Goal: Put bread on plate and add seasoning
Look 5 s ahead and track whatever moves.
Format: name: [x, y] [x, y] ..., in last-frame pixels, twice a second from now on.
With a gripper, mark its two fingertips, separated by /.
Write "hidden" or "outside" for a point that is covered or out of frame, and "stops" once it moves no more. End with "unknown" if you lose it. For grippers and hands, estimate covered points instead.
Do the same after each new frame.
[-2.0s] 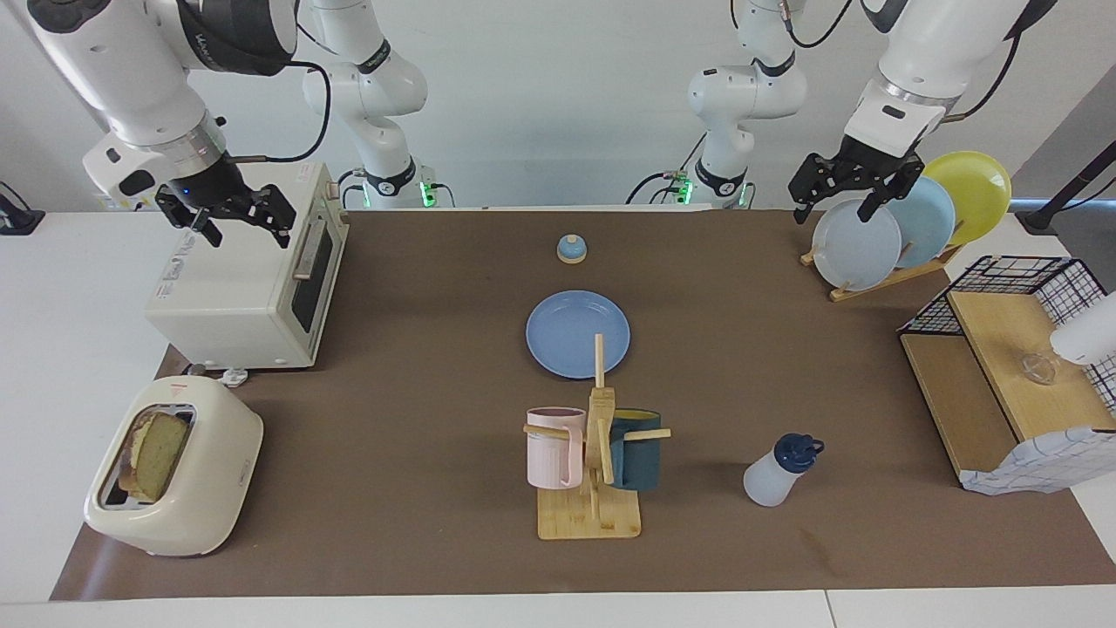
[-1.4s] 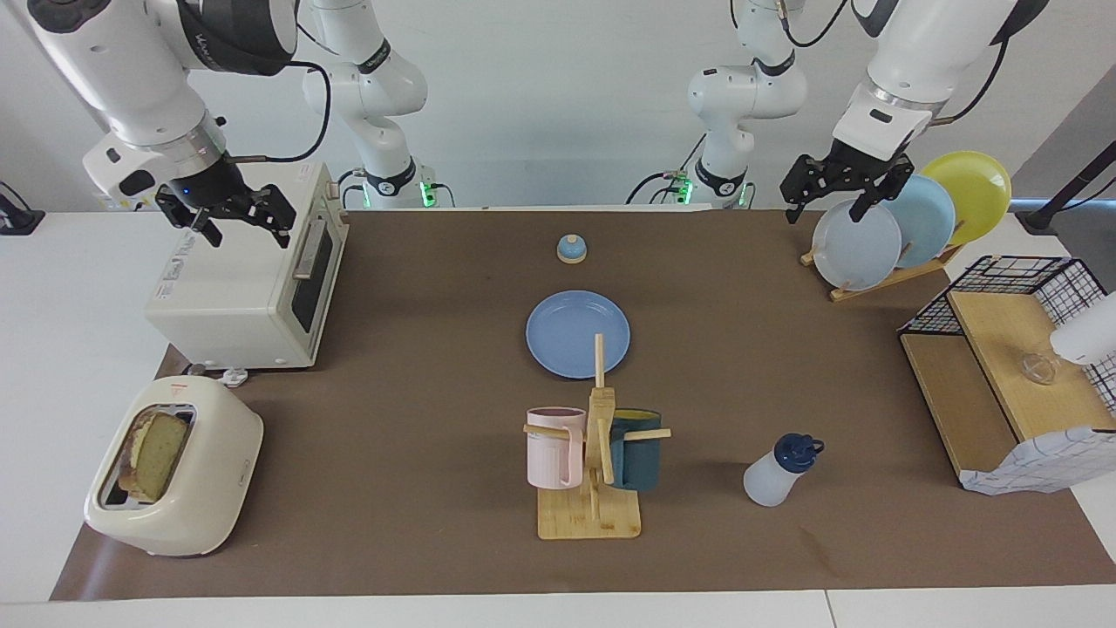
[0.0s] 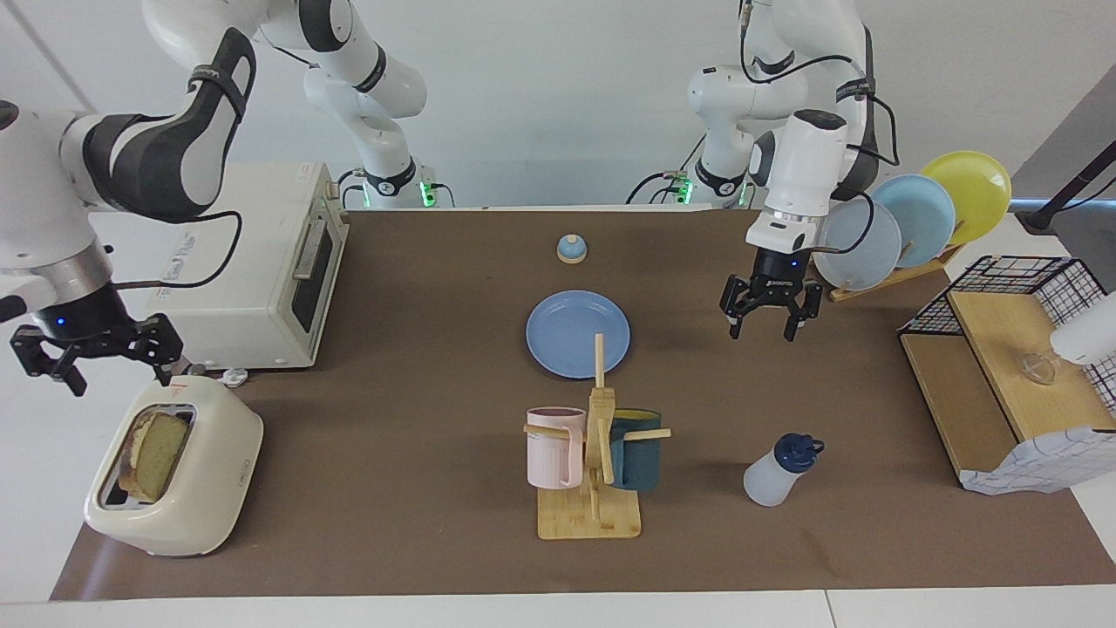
slice of bread: [159, 459] [159, 459] [157, 459] [153, 461] [151, 457] [163, 406] [249, 328] [392, 288] [478, 274] [545, 296] [588, 322]
robot's left gripper: [739, 337]/[788, 339] [731, 365]/[779, 368] [721, 383]/[770, 387] [735, 402]/[786, 406] [736, 422]/[788, 426] [753, 446]/[807, 448] [753, 453]/[808, 455] [754, 465]/[808, 466] [756, 473]/[811, 473] [760, 477]/[814, 476] [763, 479]/[811, 478]
robot's right gripper: [89, 389]/[168, 380] [96, 424]/[175, 414] [116, 433]/[180, 424] [135, 433]/[152, 429] [134, 429]/[142, 427] [124, 379]/[131, 377] [220, 278]/[226, 276] [379, 258]/[384, 257] [476, 246]/[479, 244] [571, 262]/[575, 261] [577, 296]/[581, 294]

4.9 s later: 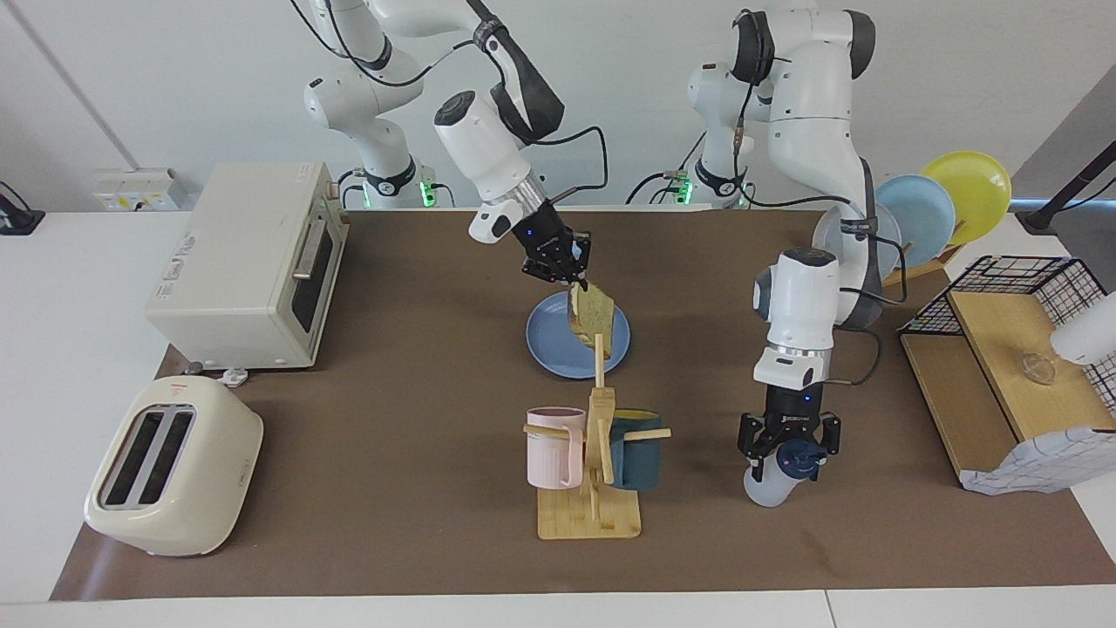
slice of bread: [591, 319] [578, 329] [572, 330] [573, 328] [574, 327] [575, 326] [574, 325] [567, 330] stops
seasoning bottle with blue cap: [781, 473] [783, 473] [788, 476] [797, 475] [795, 452] [790, 423] [784, 392] [778, 337] [779, 266] [769, 225] [749, 201]
robot's left gripper: [762, 479]/[812, 477] [768, 482]/[806, 481] [776, 485]/[804, 484] [783, 487]/[812, 485] [792, 473]/[822, 470] [790, 445]/[820, 442] [768, 400]/[799, 399] [758, 333]/[790, 339] [762, 269]/[794, 280] [754, 223]/[781, 239] [725, 194]/[746, 215]
robot's right gripper: [585, 290]/[588, 289] [568, 304]/[571, 303] [559, 307]/[562, 305] [558, 306]/[561, 304] [570, 297]/[573, 296] [564, 302]/[566, 300] [554, 307]/[568, 299] [533, 312]/[570, 292] [518, 327]/[557, 304] [460, 360]/[501, 330] [393, 352]/[436, 320]

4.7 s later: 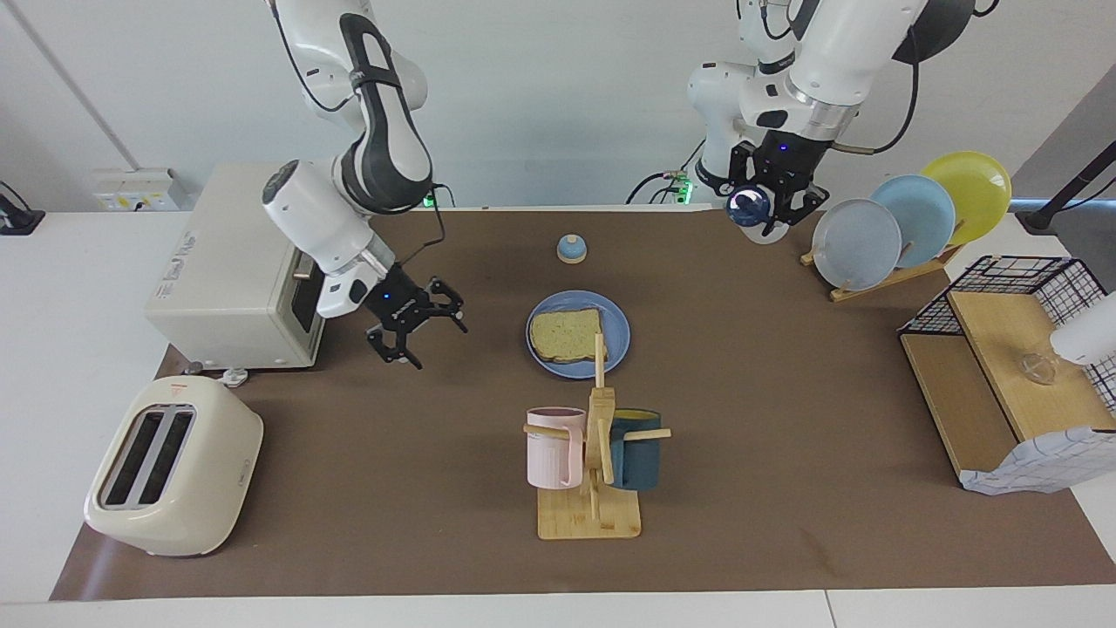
seasoning bottle with blue cap: [759, 213] [741, 192] [729, 187] [721, 187] [716, 185] [710, 182] stops
robot's left gripper: [733, 207]/[757, 225] [726, 189]/[744, 210] [714, 185]/[729, 206] [710, 183]/[719, 203] [702, 180]/[709, 201] [698, 178]/[706, 199] stops
robot's right gripper: [412, 366]/[454, 333] [411, 323]/[455, 294] [498, 228]/[543, 201] [580, 151]/[615, 127] [634, 149]/[665, 128] [649, 163]/[675, 145] [656, 157]/[679, 141] [656, 160]/[678, 145] [659, 160]/[675, 150] stops

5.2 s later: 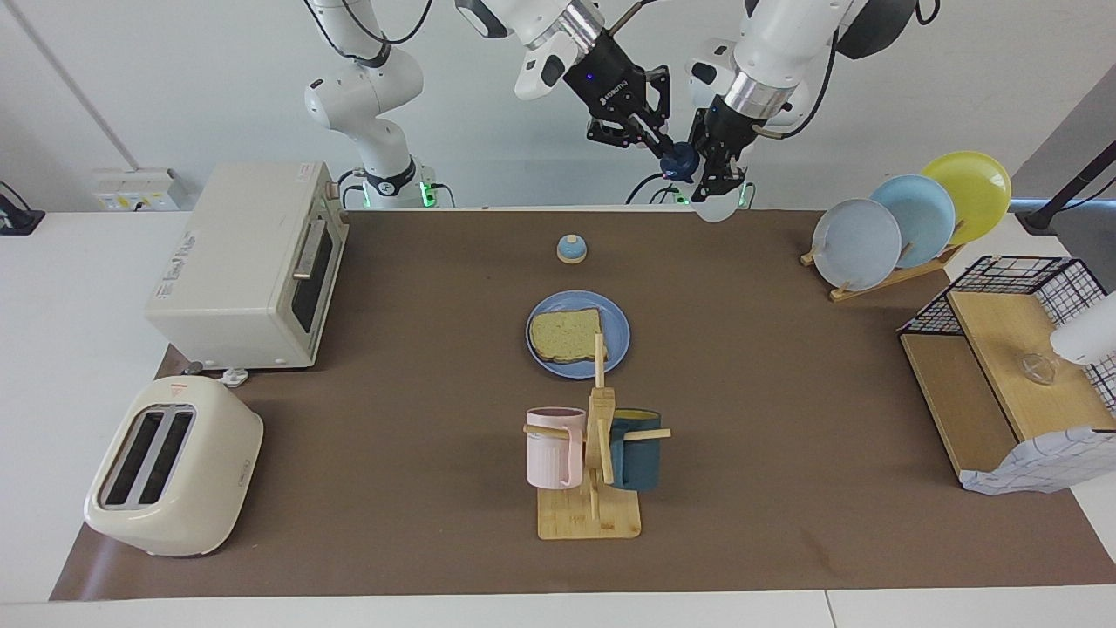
robot's right gripper: [664, 155]/[671, 150] [661, 158]/[668, 153] [659, 158]/[667, 153] [658, 159]/[666, 154] [658, 160]/[665, 156] [658, 160]/[666, 155] [656, 163]/[664, 158] [655, 165]/[663, 160] [655, 165]/[662, 161] [648, 173]/[653, 170] [621, 184]/[663, 159]

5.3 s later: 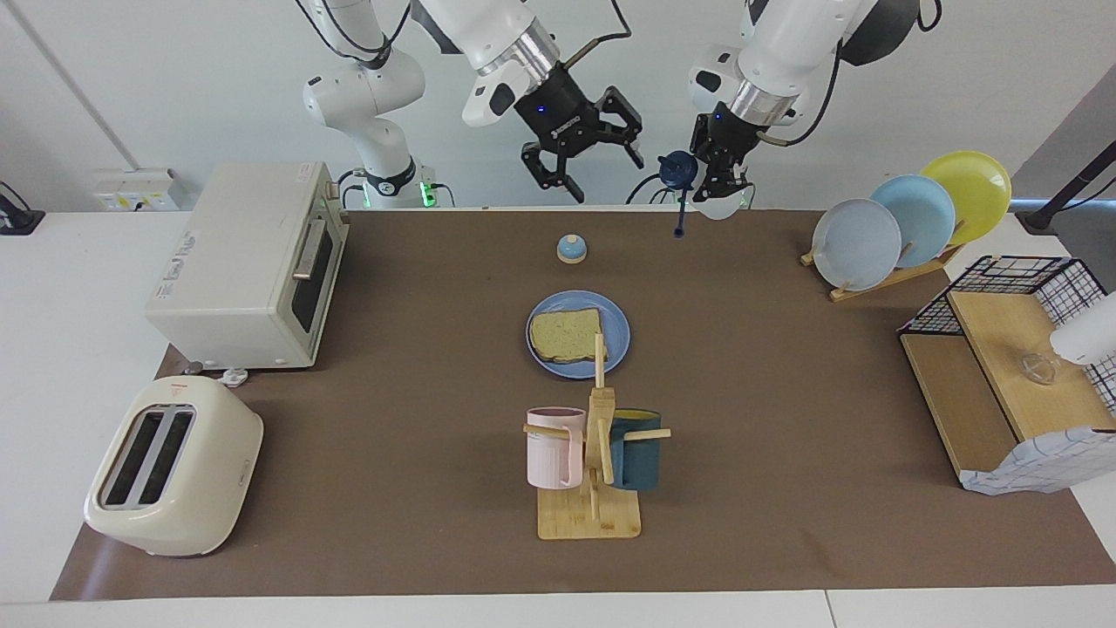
seasoning bottle with blue cap: [704, 185] [692, 182] [692, 187] [684, 197] [670, 212] [647, 232] [640, 244] [632, 257] [627, 270] [643, 277] [650, 281]
robot's left gripper: [693, 183]/[700, 199] [679, 179]/[687, 195] [684, 184]/[694, 198] [677, 198]/[687, 212] [663, 215]/[672, 227] [640, 240]/[648, 252] [636, 253]/[642, 263] [632, 264]/[638, 274] [629, 277]/[633, 286] [644, 282]/[647, 291] [652, 286]/[655, 296]
robot's right gripper: [572, 206]/[627, 176] [435, 225]/[493, 211] [321, 230]/[381, 231] [286, 228]/[350, 231] [256, 223]/[321, 226] [241, 225]/[306, 225] [230, 234]/[297, 234] stops

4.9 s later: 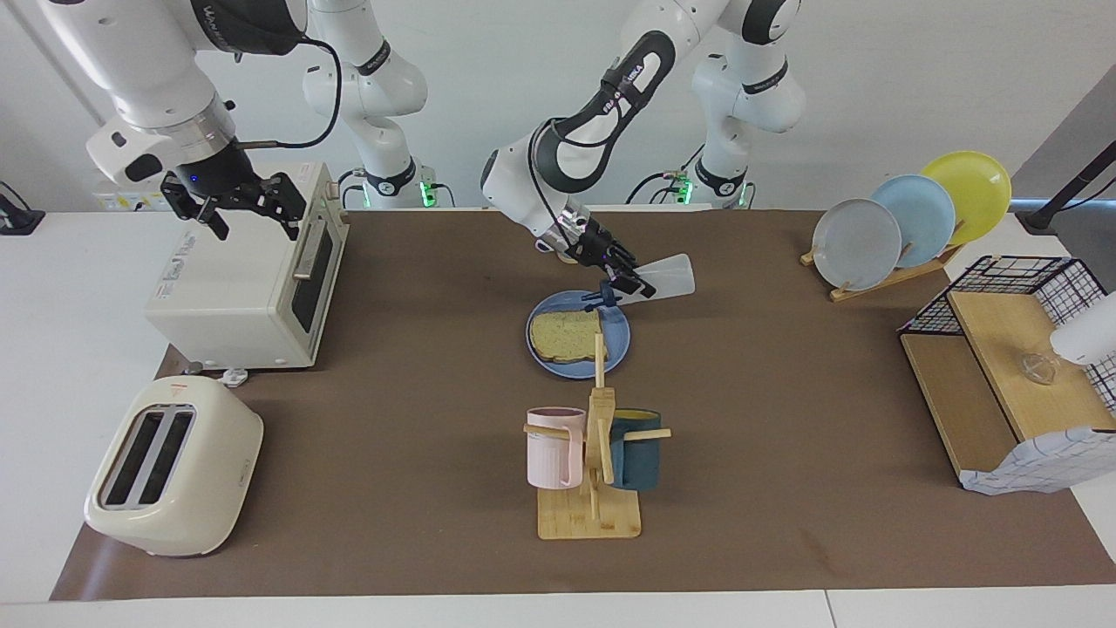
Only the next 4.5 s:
seasoning bottle with blue cap: [649, 281] [661, 285] [673, 290] [659, 280] [632, 261] [671, 283] [675, 291] [632, 272] [631, 268] [669, 291]
robot's left gripper: [651, 286]/[654, 295] [668, 294]/[671, 303] [675, 297]/[678, 306] [650, 281]/[651, 290] [628, 263]/[628, 271] [681, 293]/[685, 303] [680, 300]/[684, 309] [631, 273]/[631, 282] [640, 276]/[641, 284] [686, 305]/[692, 314]

